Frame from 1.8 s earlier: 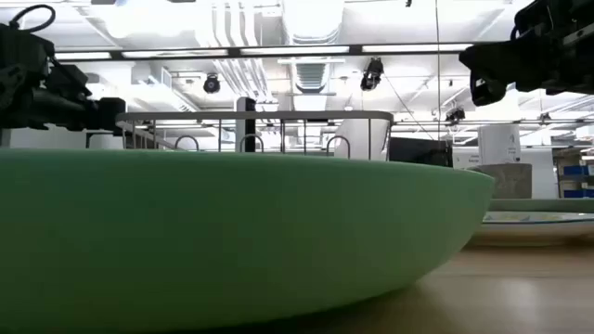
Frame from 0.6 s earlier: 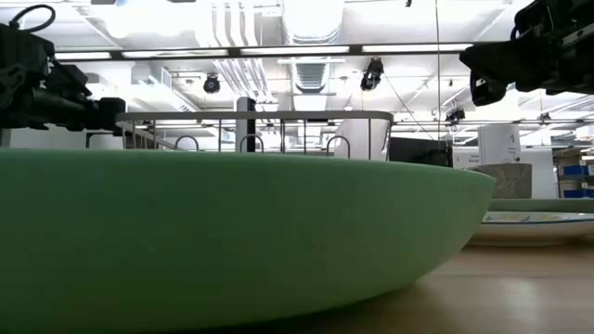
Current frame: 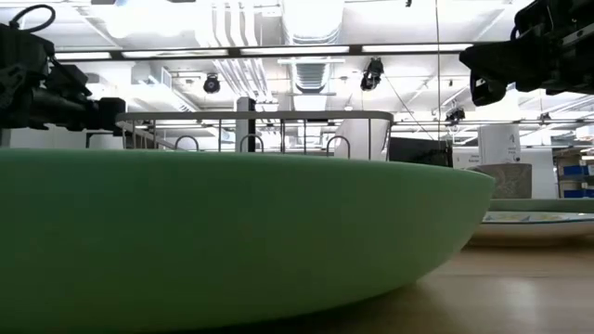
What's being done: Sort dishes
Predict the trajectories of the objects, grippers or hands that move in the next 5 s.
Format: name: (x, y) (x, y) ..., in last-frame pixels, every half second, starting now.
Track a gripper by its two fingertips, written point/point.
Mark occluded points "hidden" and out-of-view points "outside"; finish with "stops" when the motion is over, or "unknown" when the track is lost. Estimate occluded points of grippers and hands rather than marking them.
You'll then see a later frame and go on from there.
left gripper: (123, 109)/(117, 113) (123, 109)/(117, 113) (123, 106)/(117, 110) (115, 67)/(109, 73) (124, 19)/(118, 24) outside outside outside outside outside outside
right gripper: (459, 56)/(461, 59) (459, 56)/(461, 59) (459, 56)/(461, 59) (457, 56)/(459, 61) (454, 57)/(456, 61) (453, 57)/(455, 61) (453, 53)/(455, 58) (449, 53)/(451, 58) (445, 55)/(447, 60) (443, 58)/(445, 63) (441, 48)/(443, 53)

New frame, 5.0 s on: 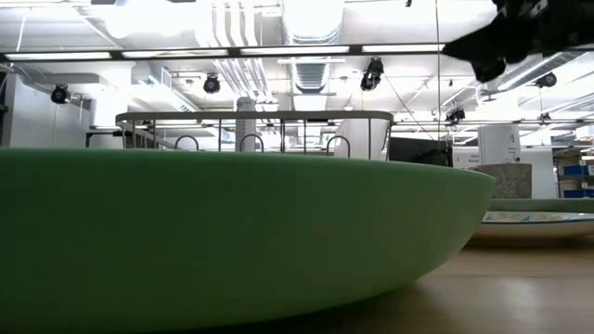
green plate: (200, 237) (200, 237) (200, 237) (200, 237) (172, 159) (156, 109) (161, 112) (157, 181) (157, 232) (191, 191) (263, 88)
left gripper: outside (153, 48)/(135, 41) (121, 89)/(95, 93) (60, 148)/(33, 145) (36, 193)/(9, 192) (49, 206)/(22, 210) (62, 208)/(35, 213) (81, 217)/(53, 221) (80, 215)/(50, 219) (60, 202)/(28, 206) outside
right gripper: (441, 48)/(443, 53) (466, 45)/(468, 50) (457, 91)/(462, 97) (439, 111)/(449, 115) (386, 103)/(403, 117) (359, 101)/(378, 121) (361, 108)/(380, 127) (342, 158)/(381, 178) (329, 199)/(378, 217) (335, 167)/(371, 182) (341, 74)/(366, 89)

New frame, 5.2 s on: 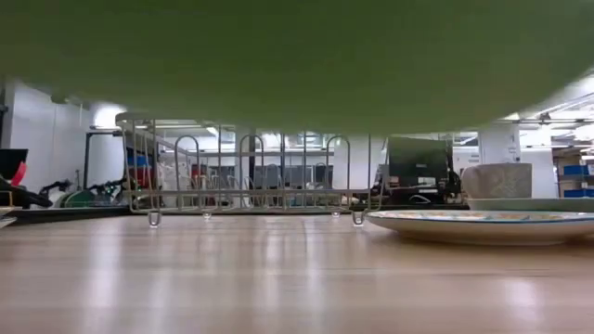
green plate: (292, 46) hidden hidden hidden (290, 47) (264, 65) (234, 97) (220, 112) (211, 110) (204, 116) (202, 136)
right gripper: (343, 37)/(364, 51) outside outside outside (302, 0)/(305, 0) (270, 3)/(273, 10) (237, 35)/(250, 40) (221, 51)/(234, 57) (214, 48)/(221, 56) (210, 52)/(211, 61) (206, 69)/(207, 78)

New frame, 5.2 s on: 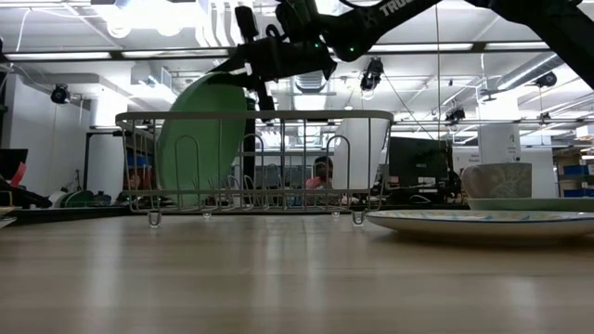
green plate: (201, 141) (187, 140) (183, 140) (178, 140) (173, 140) stops
right gripper: (206, 73)/(206, 83) (203, 63)/(207, 80) (204, 66)/(206, 83) (204, 70)/(205, 85) (205, 73)/(204, 88) (252, 62)/(251, 72) (303, 49)/(304, 55) (347, 42)/(350, 46) (368, 44)/(372, 48) (381, 45)/(386, 51) (397, 43)/(403, 50)

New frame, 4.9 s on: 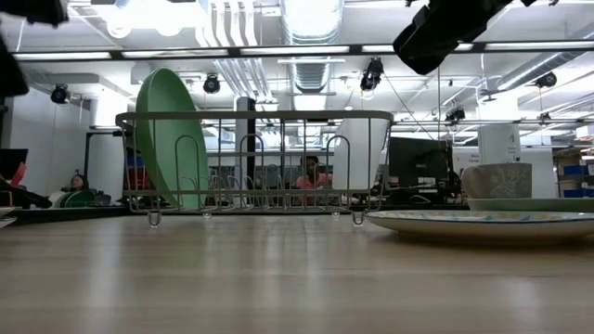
yellow patterned plate: (4, 212) (8, 213) (19, 215) (47, 220) (90, 225) (101, 225) (112, 225) (121, 224) (124, 224) (135, 225) (154, 224)
blue patterned plate: (4, 223) (7, 225) (18, 231) (43, 243) (84, 255) (96, 253) (108, 251) (117, 250) (119, 250) (131, 249) (150, 247)
left gripper: outside outside (2, 215)/(0, 216) (43, 219)/(33, 221) (158, 216)/(146, 219) (101, 204)/(94, 207) (45, 191)/(42, 196) (2, 187)/(0, 193) (9, 219)/(0, 221) (45, 223)/(35, 225) (85, 220)/(76, 222)
right gripper: (394, 45)/(399, 52) (413, 32)/(420, 40) (428, 19)/(435, 29) (428, 12)/(435, 21) (417, 25)/(424, 33) (393, 60)/(400, 71) (369, 95)/(376, 109) (340, 127)/(350, 145) (295, 145)/(314, 167) (292, 173)/(315, 194) (293, 183)/(315, 201)

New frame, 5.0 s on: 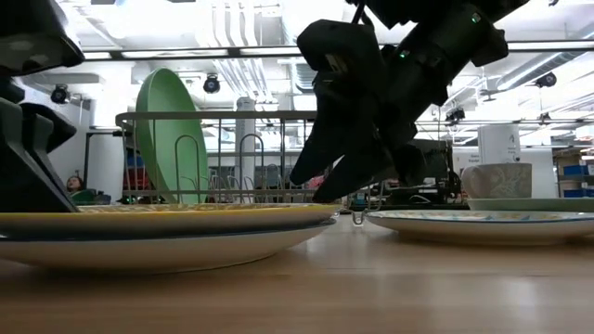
yellow patterned plate: (154, 224) (160, 223) (159, 220) (158, 221) (163, 224) (162, 203) (164, 190) (171, 197) (175, 204) (167, 185) (160, 167)
left gripper: (85, 220)/(76, 222) (92, 220)/(83, 222) (96, 222)/(87, 223) (86, 222)/(77, 224) (68, 220)/(58, 222) (52, 214)/(43, 217) (57, 209)/(47, 212) (77, 197)/(69, 202) (103, 154)/(96, 161) (118, 46)/(114, 62) (110, 30)/(109, 59)
right gripper: (293, 183)/(315, 201) (282, 201)/(308, 211) (273, 204)/(299, 217) (274, 204)/(300, 219) (282, 209)/(307, 225) (283, 176)/(298, 210) (289, 163)/(297, 201) (281, 167)/(294, 195) (270, 167)/(287, 186) (257, 134)/(270, 149) (248, 105)/(260, 119)

